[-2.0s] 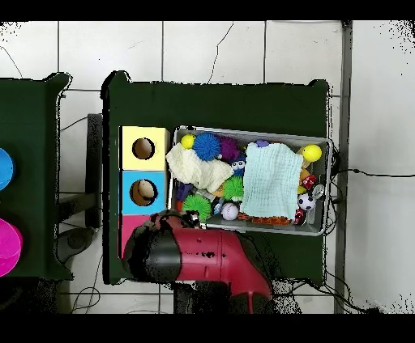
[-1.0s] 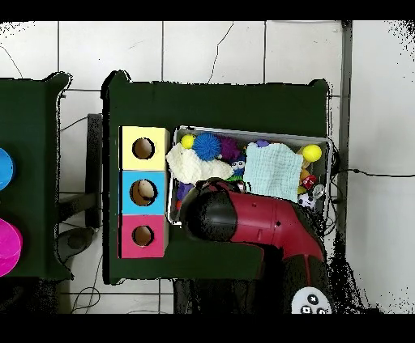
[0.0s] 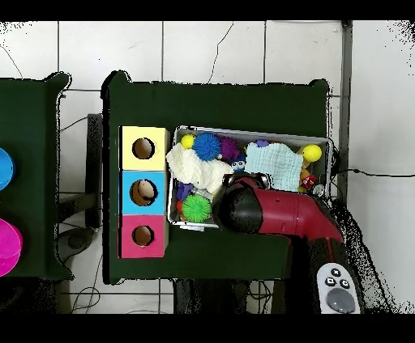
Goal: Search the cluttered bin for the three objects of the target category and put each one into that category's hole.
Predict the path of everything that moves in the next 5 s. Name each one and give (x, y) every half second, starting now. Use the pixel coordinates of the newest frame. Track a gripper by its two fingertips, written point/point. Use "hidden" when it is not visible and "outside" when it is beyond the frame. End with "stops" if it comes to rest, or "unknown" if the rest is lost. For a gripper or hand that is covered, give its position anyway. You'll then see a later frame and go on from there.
light blue cloth: (272, 181) (272, 181) (272, 181) (272, 181) (274, 178) (275, 176) (269, 173) (253, 170) (234, 170) (231, 175) (227, 185)
gripper: (244, 173)/(257, 173) (252, 174)/(266, 173) (259, 190)/(271, 189) (262, 189)/(274, 188) (274, 166)/(286, 165) (279, 171)/(279, 171) (269, 168)/(269, 168) (241, 163)/(241, 163) (236, 164)/(236, 164) (230, 185)/(230, 185) (223, 204)/(223, 204)

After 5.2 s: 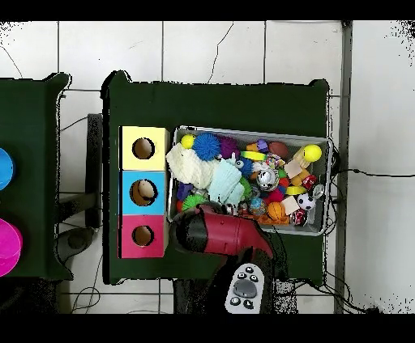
light blue cloth: (226, 188) (233, 193) (241, 196) (252, 197) (253, 198) (254, 198) stops
gripper: (226, 205)/(226, 205) (238, 210)/(238, 210) (253, 211)/(253, 211) (266, 202)/(276, 204) (262, 196)/(275, 198) (267, 188)/(281, 190) (281, 182)/(295, 183) (288, 175)/(302, 177) (287, 174)/(300, 175) (287, 170)/(299, 171) (287, 170)/(299, 170)

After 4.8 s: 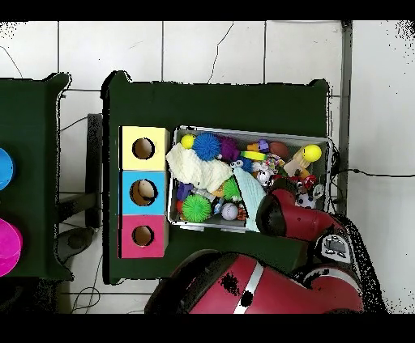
tan plush animal: (301, 176) (301, 176) (301, 176) (301, 176) (301, 175) (302, 167) stops
crushed red can: (309, 181) (309, 181) (309, 181) (309, 181) (309, 180) (311, 173) stops
gripper: (287, 169)/(299, 170) (287, 170)/(299, 170) (291, 180)/(304, 181) (293, 188)/(305, 188) (296, 191)/(307, 192) (296, 183)/(308, 183) (296, 181)/(308, 182) (299, 182)/(311, 183) (300, 178)/(312, 179) (298, 174)/(311, 175) (297, 173)/(309, 173)

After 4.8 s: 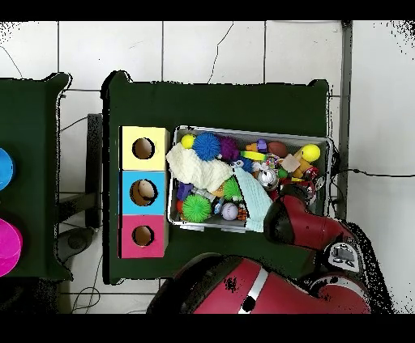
gripper: (297, 173)/(309, 174) (297, 173)/(309, 172) (297, 172)/(309, 171) (296, 172)/(308, 169) (296, 171)/(307, 167) (295, 170)/(307, 166) (295, 169)/(307, 165) (295, 169)/(307, 165) (294, 162)/(305, 156) (295, 145)/(306, 139) (294, 145)/(305, 140)

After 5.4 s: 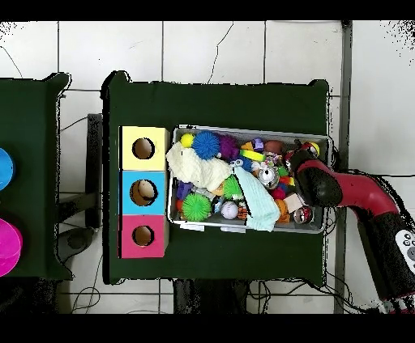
gripper: (287, 146)/(297, 140) (284, 147)/(293, 139) (274, 145)/(283, 136) (267, 154)/(276, 146) (276, 162)/(284, 153) (290, 169)/(299, 161) (290, 181)/(299, 174) (290, 179)/(299, 172) (293, 170)/(303, 163) (298, 165)/(301, 162) (299, 164)/(300, 163)

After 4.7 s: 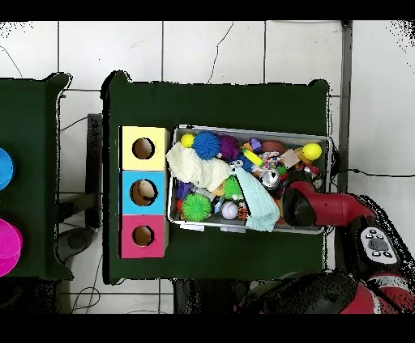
tan plush animal: (301, 164) (301, 164) (306, 164) (311, 174) (279, 201) (243, 217) (208, 229) (186, 248) (171, 264) (158, 273) (144, 283)
gripper: (299, 164)/(300, 163) (301, 164)/(302, 163) (307, 160)/(308, 159) (321, 182)/(322, 182) (282, 211)/(284, 211) (234, 215)/(235, 214) (206, 228)/(208, 227) (184, 249)/(186, 249) (171, 262)/(173, 262) (156, 271)/(158, 272) (143, 281)/(144, 282)

